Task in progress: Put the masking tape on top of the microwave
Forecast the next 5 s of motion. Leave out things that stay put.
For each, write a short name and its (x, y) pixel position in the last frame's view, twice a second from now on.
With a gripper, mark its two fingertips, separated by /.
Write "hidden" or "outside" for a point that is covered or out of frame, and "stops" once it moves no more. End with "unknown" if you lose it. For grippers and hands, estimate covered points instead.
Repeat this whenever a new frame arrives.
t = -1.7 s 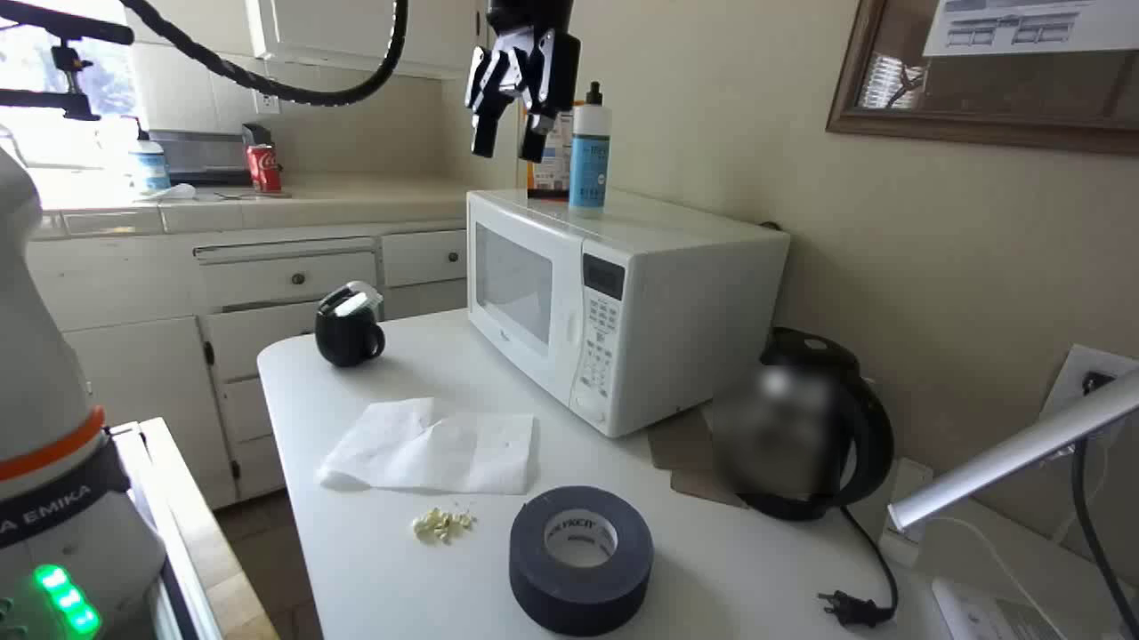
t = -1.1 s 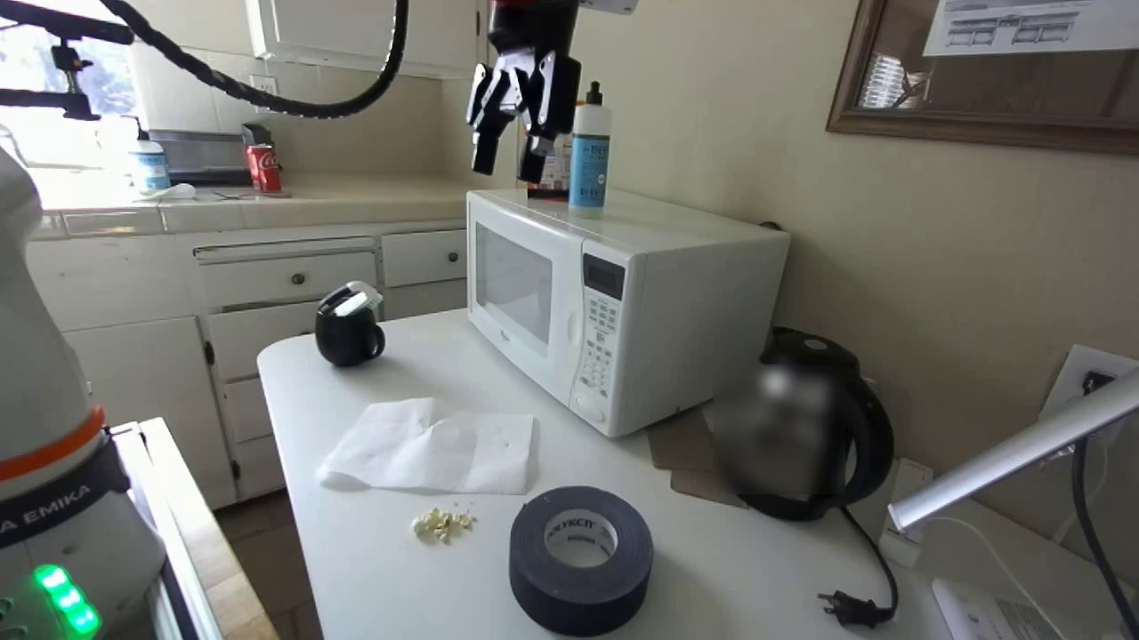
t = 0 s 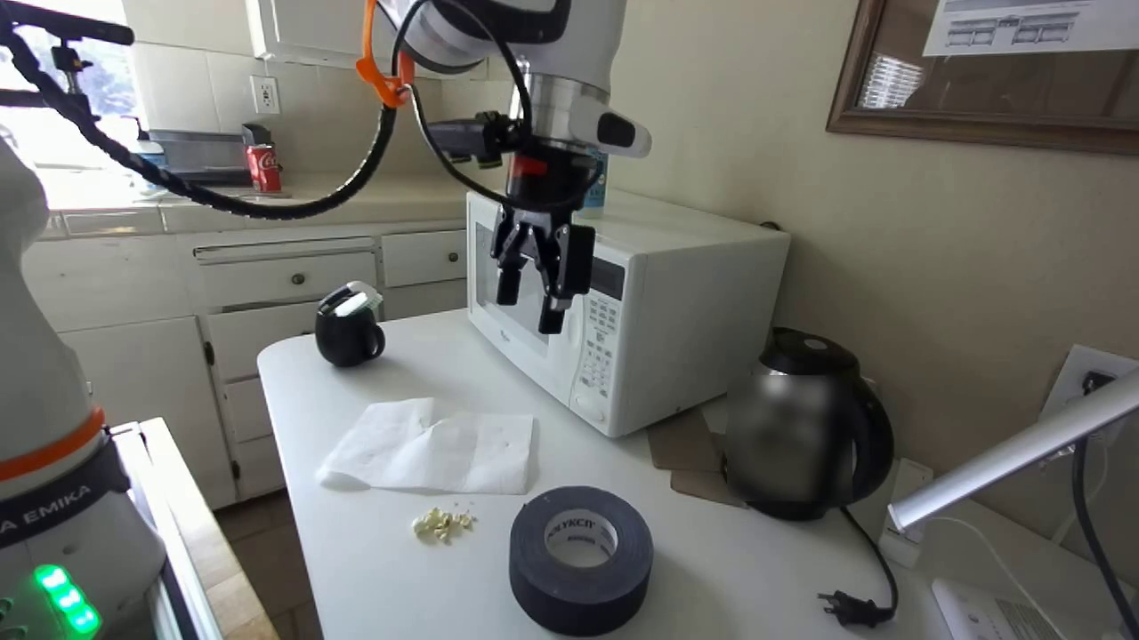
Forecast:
gripper: (549, 332)/(508, 306) (551, 446)/(519, 401) (553, 484)/(526, 435) (581, 494)/(545, 447) (570, 513)/(530, 461) (562, 529)/(525, 475) (562, 529)/(541, 498) (562, 522)/(540, 499) (577, 462)/(545, 450) (566, 487)/(510, 453) (563, 525)/(513, 480)

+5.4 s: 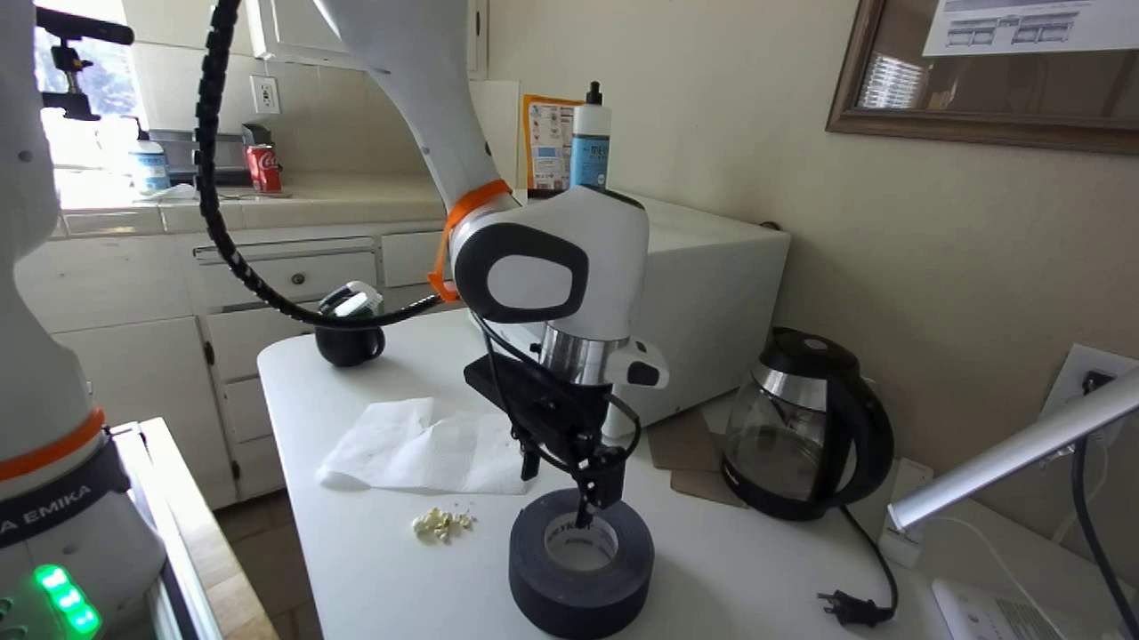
dark roll of masking tape: (580, 564) (580, 564) (584, 559) (589, 555) (593, 503) (588, 451) (562, 405) (570, 350) (604, 194) (633, 163) (662, 181)
gripper: (580, 521)/(529, 479) (591, 534)/(538, 494) (565, 530)/(528, 503) (562, 533)/(534, 517) (574, 510)/(537, 503) (547, 421)/(505, 417) (523, 376)/(480, 369) (533, 350)/(490, 345) (572, 192)/(529, 196) (615, 129)/(577, 132) (636, 185)/(604, 186)

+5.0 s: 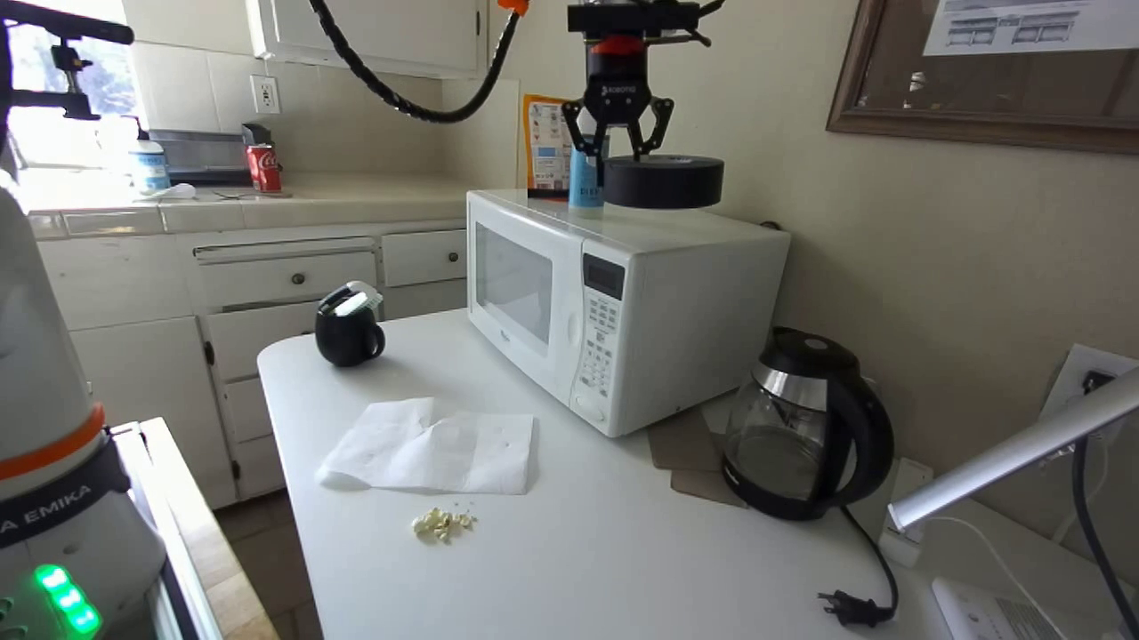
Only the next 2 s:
dark roll of masking tape: (662, 181) (653, 195) (655, 199) (655, 208) (653, 220)
gripper: (636, 185)/(604, 186) (628, 202)/(600, 206) (638, 201)/(611, 204) (632, 218)/(606, 220) (646, 199)/(608, 204)

